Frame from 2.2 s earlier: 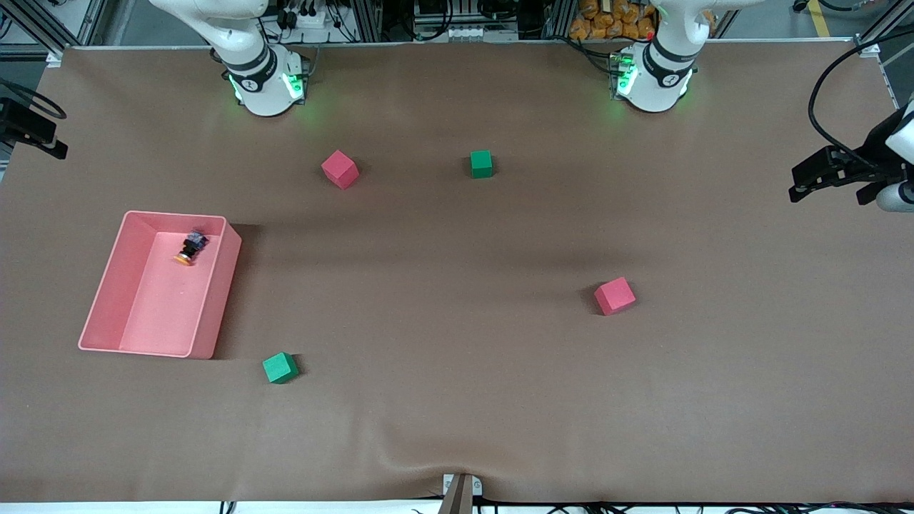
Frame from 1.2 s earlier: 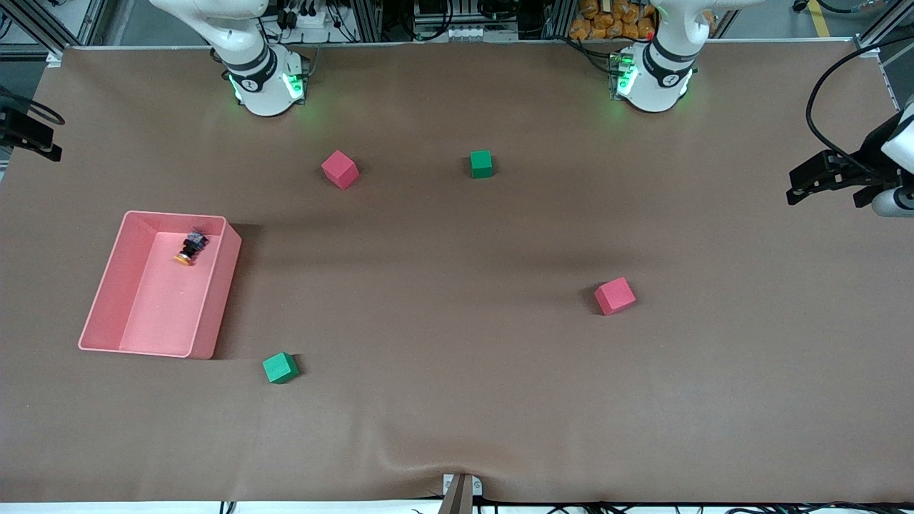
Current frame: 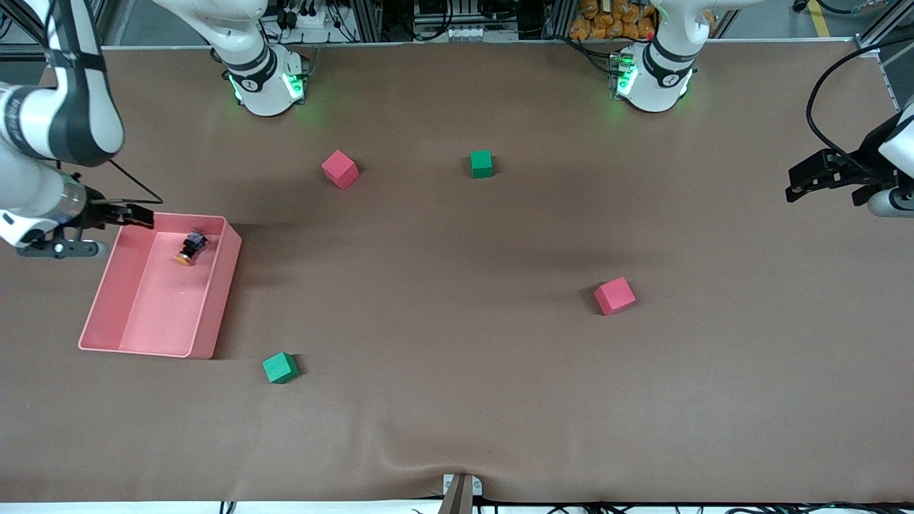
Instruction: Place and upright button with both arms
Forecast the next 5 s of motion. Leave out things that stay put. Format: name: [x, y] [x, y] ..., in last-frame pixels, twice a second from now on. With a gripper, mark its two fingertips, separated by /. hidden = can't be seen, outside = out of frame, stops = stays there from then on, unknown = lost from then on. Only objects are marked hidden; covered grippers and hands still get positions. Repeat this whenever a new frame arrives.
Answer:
robot's right gripper: [106, 225]/[150, 225] [115, 238]/[156, 235] [134, 238]/[173, 235] [137, 236]/[175, 233] [154, 241]/[190, 240] [164, 242]/[199, 241] [169, 241]/[203, 240] [173, 240]/[207, 239] [180, 240]/[205, 239] [184, 240]/[199, 239] [173, 248]/[189, 246]

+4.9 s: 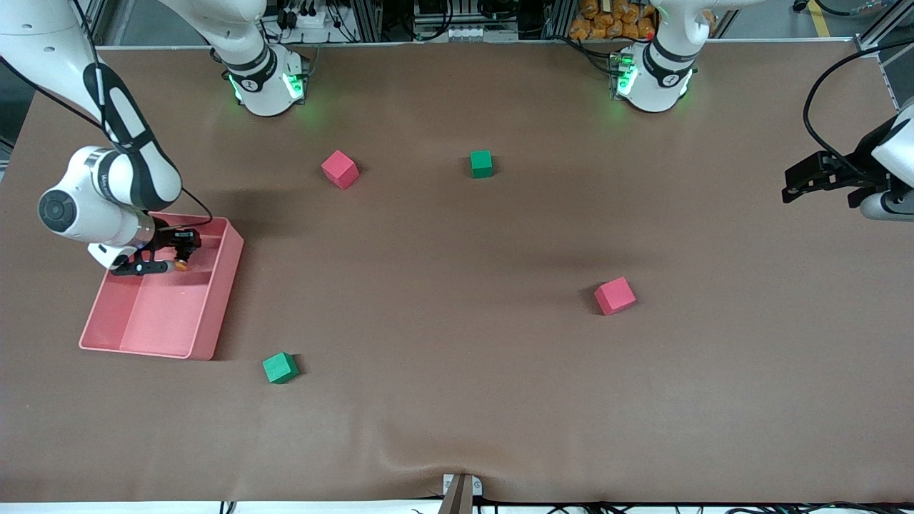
black push button with orange cap: [184, 253] [159, 274] [168, 288] [195, 295] [246, 293] [315, 280] [384, 274] [452, 270] [484, 271] [499, 269] [507, 266]
robot's left gripper: [786, 199]/[848, 202] [786, 197]/[848, 202] [786, 197]/[848, 201] [785, 197]/[846, 202] [783, 198]/[844, 203] [782, 198]/[843, 203] [779, 199]/[838, 204] [776, 199]/[835, 205] [775, 199]/[834, 204] [766, 203]/[823, 209] [753, 204]/[807, 211]
robot's right gripper: [181, 244]/[196, 242] [154, 264]/[171, 261] [160, 280]/[178, 274] [192, 286]/[209, 278] [237, 284]/[254, 275] [309, 269]/[327, 260] [381, 260]/[399, 253] [452, 252]/[469, 246] [480, 265]/[496, 260] [492, 261]/[508, 256] [499, 260]/[515, 255]

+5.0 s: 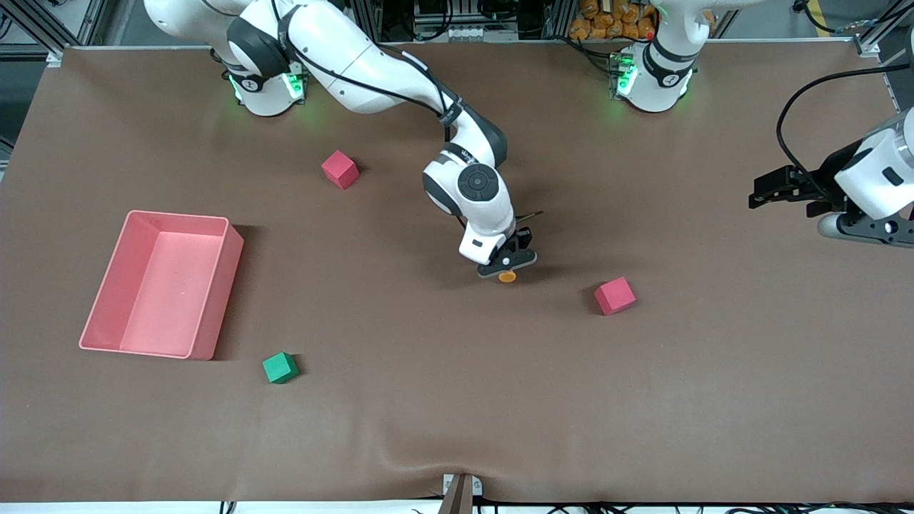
robot's left gripper: [753, 204]/[807, 211] [746, 206]/[800, 214] [731, 211]/[782, 219] [689, 212]/[738, 220] [607, 219]/[654, 226] [545, 229]/[590, 231] [506, 244]/[549, 241] [489, 261]/[529, 257] [484, 257]/[522, 253] [500, 261]/[537, 260] [493, 260]/[529, 258]
robot's right gripper: [499, 260]/[515, 255] [488, 269]/[522, 259] [450, 281]/[490, 274] [299, 279]/[345, 272] [134, 228]/[184, 219] [44, 181]/[98, 170] [13, 161]/[70, 155] [9, 158]/[62, 161] outside/[45, 172] [3, 169]/[58, 173] outside/[58, 172]

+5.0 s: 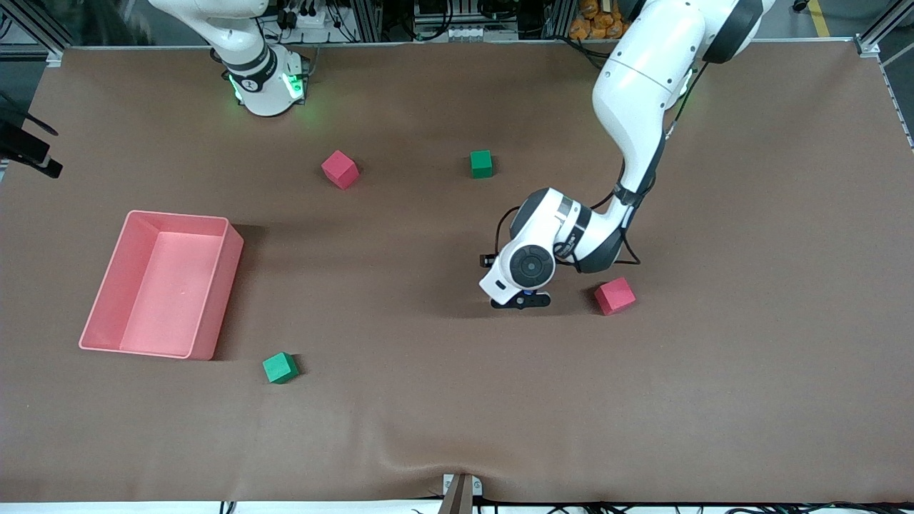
black push button with orange cap: hidden hidden hidden hidden hidden hidden [474, 244] [462, 230] [471, 227] [466, 227] [461, 227]
robot's left gripper: [493, 260]/[529, 258] [493, 259]/[522, 257] [491, 255]/[518, 254] [496, 255]/[512, 254] [495, 258]/[510, 257] [483, 254]/[500, 250] [459, 237]/[474, 229] [447, 228]/[461, 217] [458, 232]/[469, 220] [451, 239]/[464, 229] [448, 236]/[461, 227]
robot's right gripper: outside/[58, 172] [11, 168]/[71, 171] [12, 170]/[72, 174] [15, 172]/[75, 175] [18, 173]/[78, 176] [20, 173]/[80, 176] [19, 173]/[79, 176] [22, 173]/[82, 175] [22, 173]/[82, 175] [23, 173]/[84, 175] [30, 174]/[90, 175]

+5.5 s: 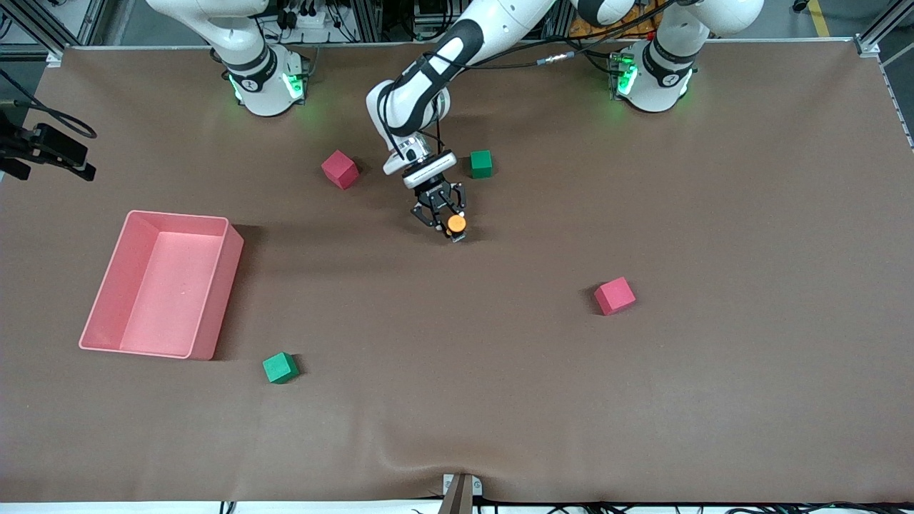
robot's left gripper: [450, 237]/[463, 229] [453, 233]/[466, 225] [449, 233]/[463, 226] [450, 233]/[463, 226] [450, 234]/[463, 226] [449, 234]/[462, 227] [448, 234]/[462, 226] [437, 234]/[466, 218] [430, 221]/[460, 203] [424, 200]/[456, 178] [454, 226]/[488, 200]
robot's right gripper: [31, 174]/[91, 175] [30, 176]/[91, 176] [31, 176]/[91, 177] [27, 182]/[88, 183] [27, 180]/[84, 187] [11, 177]/[69, 184] [26, 178]/[84, 183] [27, 174]/[84, 180] [9, 170]/[67, 179] outside/[36, 174] outside/[36, 175]

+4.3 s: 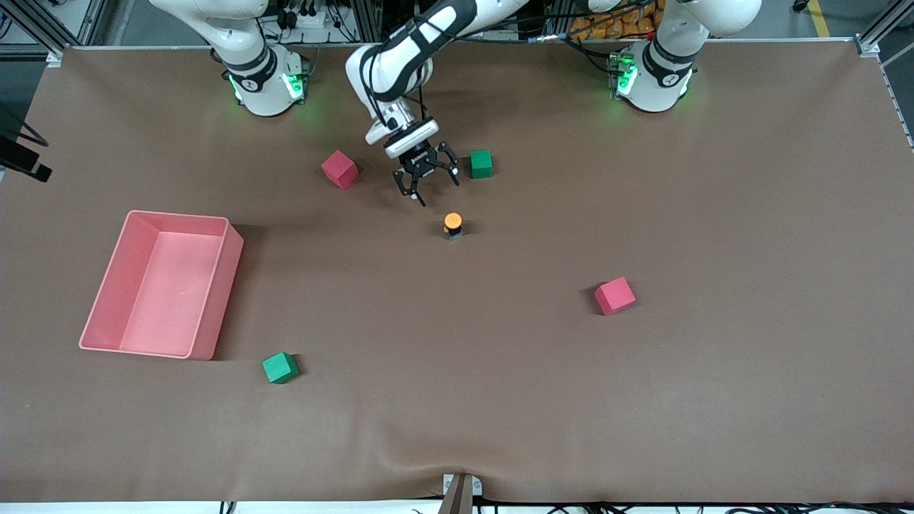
robot's left gripper: [426, 205]/[457, 186] [435, 211]/[468, 187] [471, 238]/[509, 211] [516, 258]/[559, 233] [578, 272]/[627, 253] [637, 260]/[689, 246] [742, 232]/[797, 225] [800, 183]/[859, 180] [801, 165]/[861, 165] [796, 173]/[860, 175] [792, 177]/[855, 179]
robot's right gripper: outside/[45, 176] outside/[36, 174] outside/[41, 176] [3, 174]/[61, 183] [4, 175]/[62, 182] [5, 175]/[64, 182] [9, 176]/[68, 182] stops

